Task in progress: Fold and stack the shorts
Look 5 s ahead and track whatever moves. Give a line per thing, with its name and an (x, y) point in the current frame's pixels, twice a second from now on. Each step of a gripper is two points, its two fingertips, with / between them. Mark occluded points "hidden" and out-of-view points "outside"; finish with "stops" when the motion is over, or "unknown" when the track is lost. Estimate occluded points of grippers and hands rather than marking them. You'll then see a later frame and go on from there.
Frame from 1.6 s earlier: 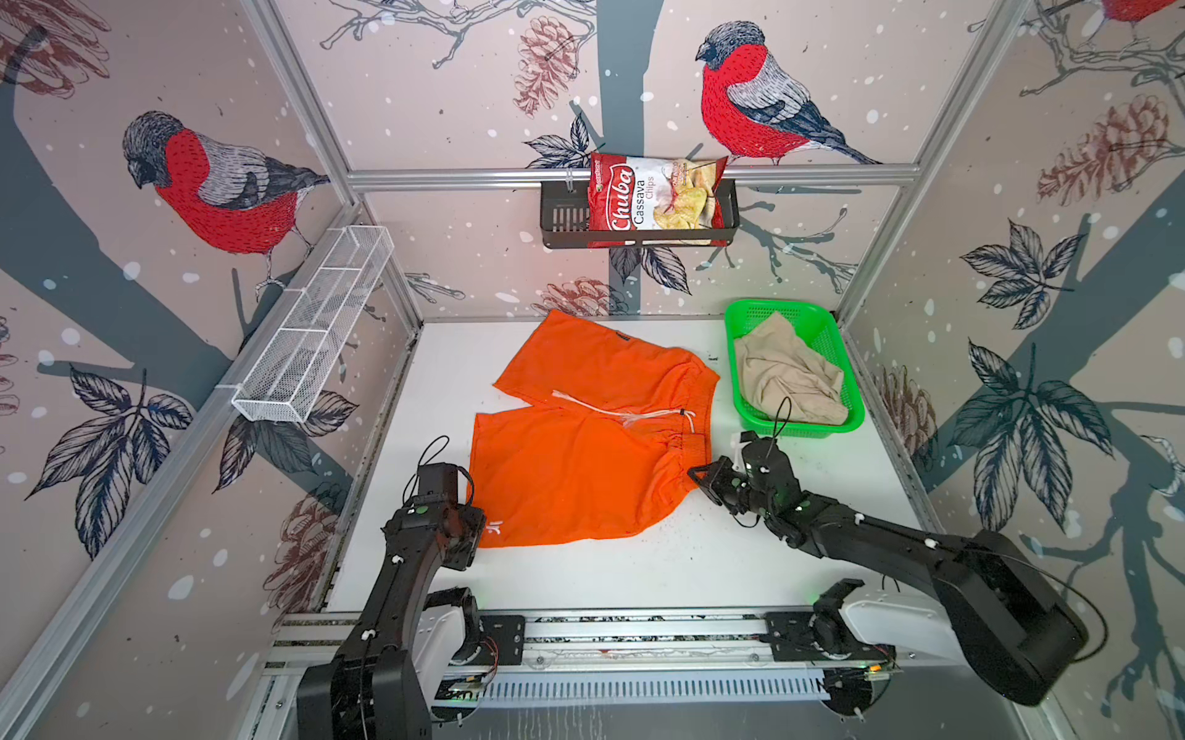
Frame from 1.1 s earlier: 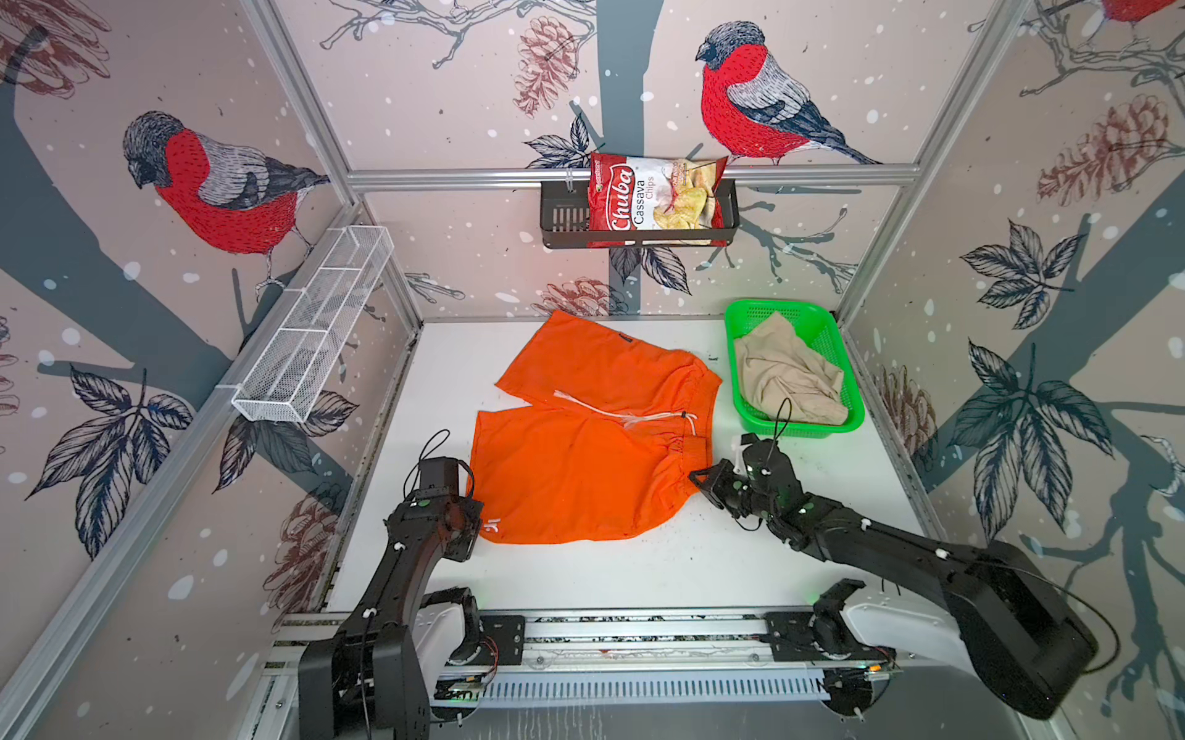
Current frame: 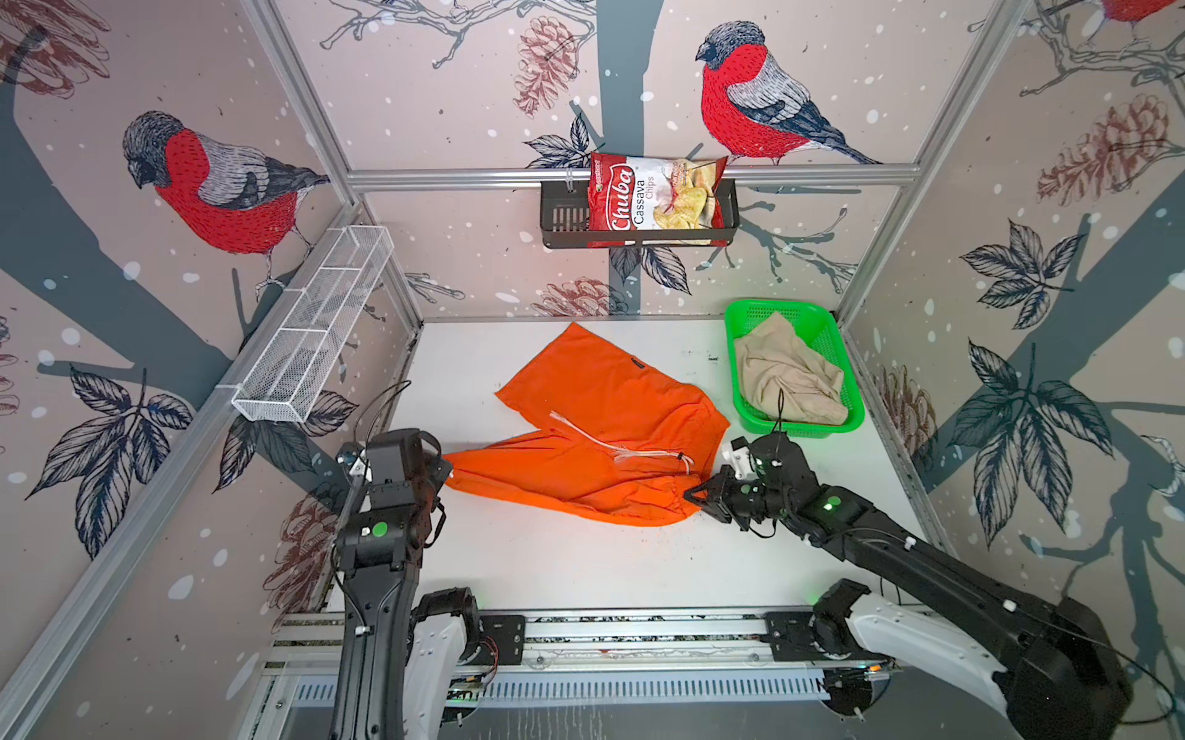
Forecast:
orange shorts: (598, 433) (605, 419) (602, 421) (603, 426) (612, 421) (613, 417) (611, 411) (610, 413) (613, 415) (617, 417) (624, 419)
robot's left gripper: (423, 467)/(424, 466) (451, 370)/(452, 370) (445, 368)/(446, 367) (459, 351)/(460, 350) (504, 321)/(505, 321) (496, 320)/(497, 320) (474, 329)/(475, 329) (487, 331)/(488, 331) (511, 324)/(512, 324) (545, 324)/(546, 323) (568, 329)/(569, 329)
robot's right gripper: (685, 496)/(686, 497) (693, 478)/(694, 480) (687, 507)/(688, 509) (691, 492)/(692, 494) (699, 484)/(700, 485) (697, 476)/(698, 478) (699, 476)/(699, 478) (696, 477)/(697, 478) (702, 469)/(703, 470) (710, 469)/(711, 471) (714, 468)/(716, 470)

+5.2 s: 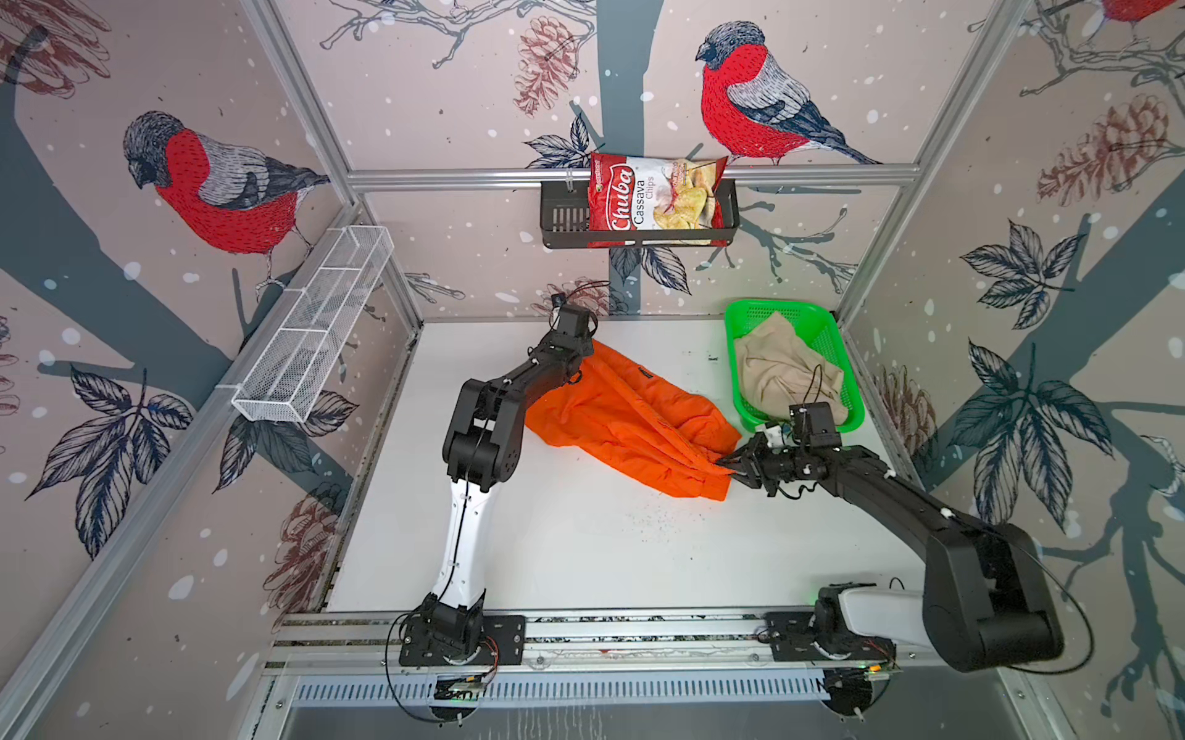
orange shorts: (628, 420) (629, 420) (626, 418) (621, 420) (626, 440) (631, 461) (631, 458) (630, 456) (629, 453) (616, 455) (602, 452)
robot's left gripper: (570, 335)/(571, 335) (553, 340)/(583, 333) (558, 383)/(561, 381) (541, 422)/(541, 422) (526, 462)/(528, 460) (529, 468)/(530, 468) (524, 471)/(525, 471) (519, 470)/(520, 470) (548, 444)/(548, 443) (516, 459)/(517, 459) (520, 427)/(530, 421)
robot's right gripper: (717, 462)/(720, 468) (734, 426)/(746, 452) (671, 441)/(687, 451) (661, 470)/(677, 476) (674, 477)/(693, 480) (601, 452)/(619, 450) (588, 424)/(604, 424) (616, 381)/(631, 384) (658, 456)/(672, 458) (672, 491)/(685, 492) (613, 449)/(629, 448)

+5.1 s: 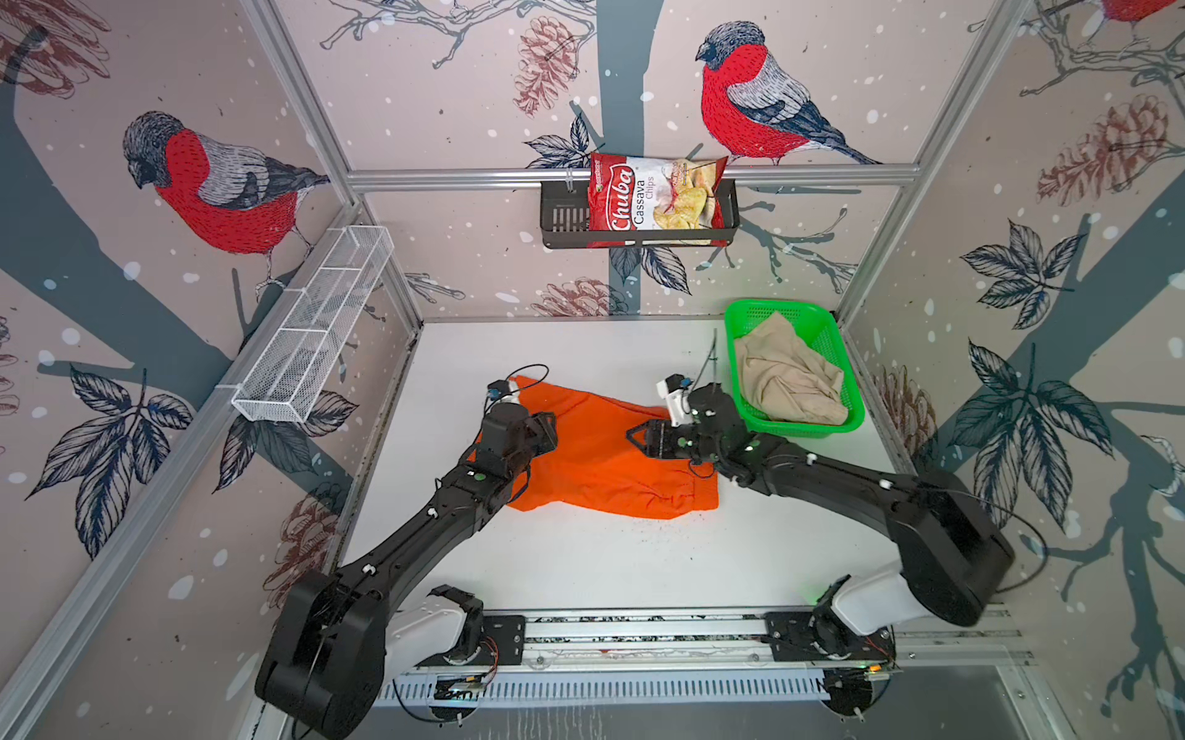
orange shorts: (600, 451) (581, 450) (579, 448) (577, 446) (579, 445) (584, 445) (608, 437) (643, 421) (640, 411) (630, 410) (626, 412)
robot's left gripper: (537, 421)/(554, 415) (668, 457)/(684, 483) (706, 480)/(711, 513) (700, 483)/(702, 488) (700, 474)/(702, 478) (705, 477)/(708, 482) (644, 432)/(667, 450) (563, 424)/(588, 422) (569, 449)/(580, 446) stops
robot's right gripper: (628, 434)/(645, 434) (741, 426)/(758, 436) (741, 442)/(758, 454) (730, 453)/(744, 476) (706, 458)/(713, 488) (697, 449)/(701, 476) (702, 425)/(704, 427) (718, 375)/(721, 376) (683, 365)/(687, 365) (632, 372)/(635, 372) (577, 396)/(596, 397)

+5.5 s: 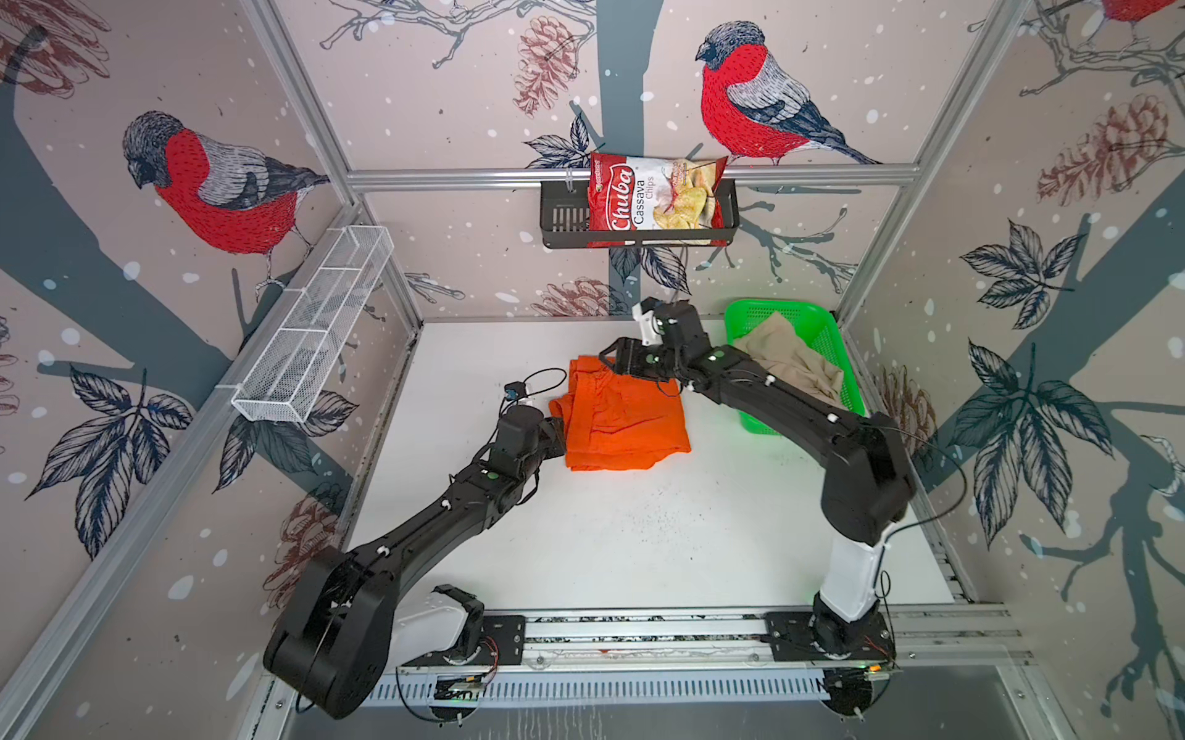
orange shorts: (622, 414) (622, 414) (622, 413) (622, 412) (622, 410) (624, 405) (628, 403) (629, 402) (591, 398) (544, 393) (496, 388)
robot's left gripper: (544, 424)/(561, 420) (564, 412)/(584, 408) (538, 413)/(559, 402) (557, 409)/(564, 405) (563, 397)/(564, 397) (577, 380)/(581, 379) (555, 360)/(582, 357) (624, 395)/(654, 399) (545, 401)/(575, 403) (474, 394)/(505, 388) (469, 377)/(502, 369)
robot's right gripper: (600, 358)/(622, 363) (634, 419)/(653, 423) (583, 387)/(607, 387) (568, 392)/(588, 389) (583, 391)/(583, 391) (588, 383)/(590, 382) (627, 374)/(642, 374) (683, 388)/(701, 391) (692, 402)/(711, 405) (695, 410)/(713, 413) (700, 392)/(719, 395)

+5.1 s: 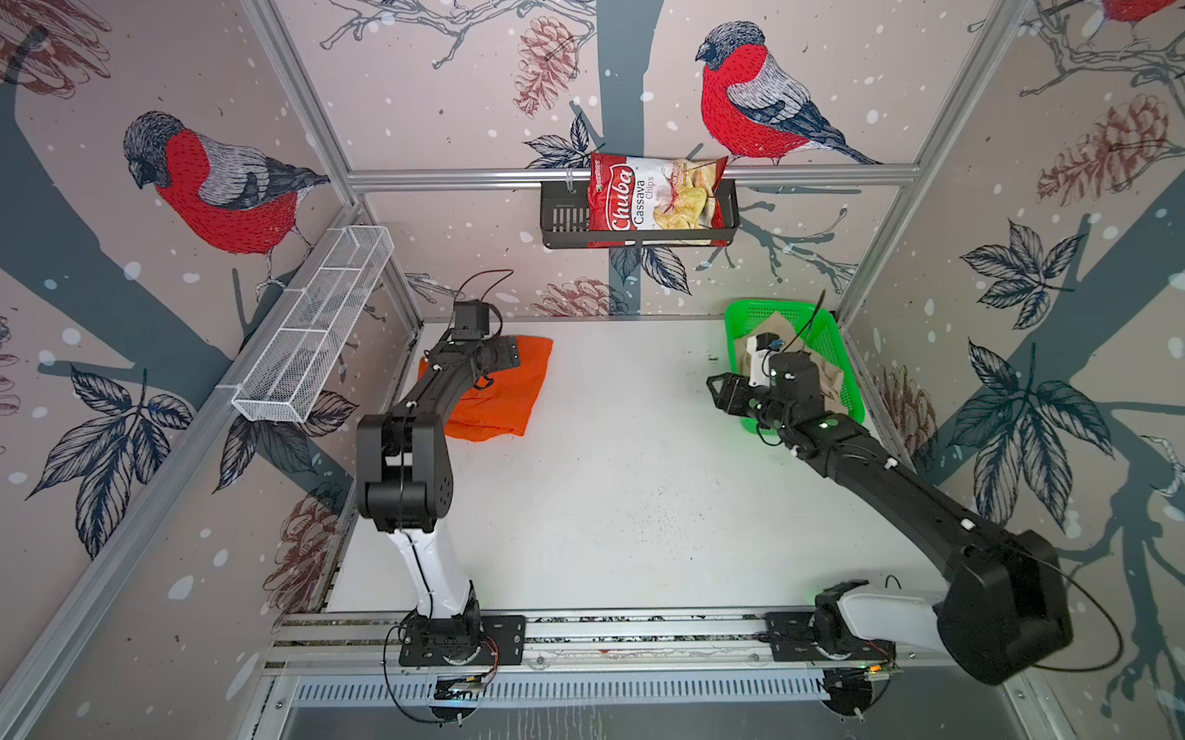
beige shorts: (789, 374) (789, 374) (789, 374) (757, 318) (683, 323) (645, 394) (622, 437) (622, 437) (622, 437) (620, 431) (616, 417)
robot's left gripper: (477, 359)/(513, 351) (523, 388)/(561, 386) (525, 396)/(561, 394) (511, 380)/(549, 378) (485, 376)/(527, 370) (493, 397)/(533, 391) (502, 405)/(541, 399) (504, 415)/(542, 410) (506, 424)/(543, 418) (505, 424)/(542, 418) (514, 406)/(549, 407)
robot's right gripper: (709, 380)/(731, 384) (779, 356)/(817, 367) (785, 380)/(786, 380) (810, 257)/(811, 258) (695, 283)/(696, 283) (674, 382)/(711, 385) (703, 404)/(741, 412) (647, 462)/(677, 441) (630, 526)/(659, 501) (633, 503)/(651, 491) (619, 440)/(622, 438)

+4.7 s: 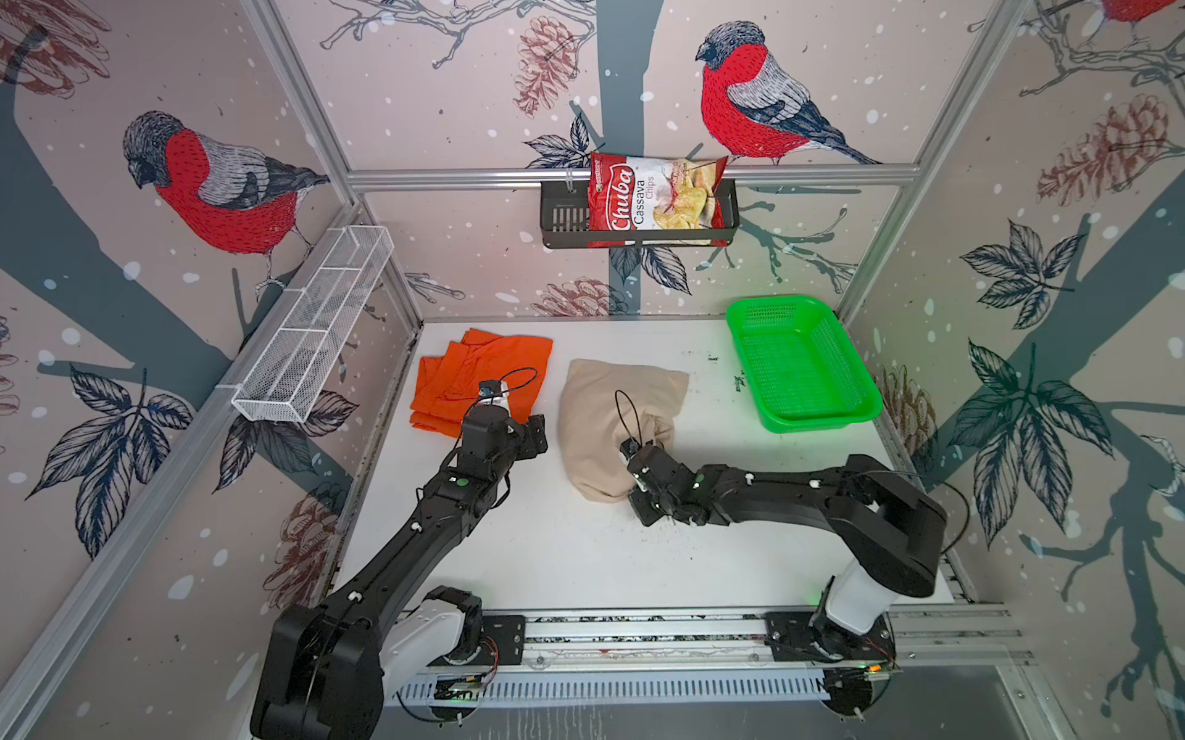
beige shorts: (618, 427) (614, 410) (602, 407) (584, 448) (596, 461) (596, 461) (596, 461) (598, 466) (606, 462) (631, 435) (654, 387)
robot's left gripper: (505, 423)/(542, 417) (524, 390)/(559, 399) (471, 377)/(517, 374) (479, 390)/(523, 386) (553, 413)/(584, 422) (635, 447)/(659, 469) (644, 470)/(654, 480) (654, 475)/(655, 476) (649, 474)/(654, 479) (635, 433)/(664, 456) (602, 391)/(639, 405)
robot's right gripper: (635, 496)/(639, 493) (624, 389)/(627, 388) (591, 364)/(592, 362) (637, 372)/(646, 376) (678, 405)/(697, 411) (685, 445)/(702, 456) (681, 448)/(696, 462) (655, 444)/(666, 462) (652, 456)/(653, 458) (660, 378)/(660, 379) (665, 310)/(665, 311)

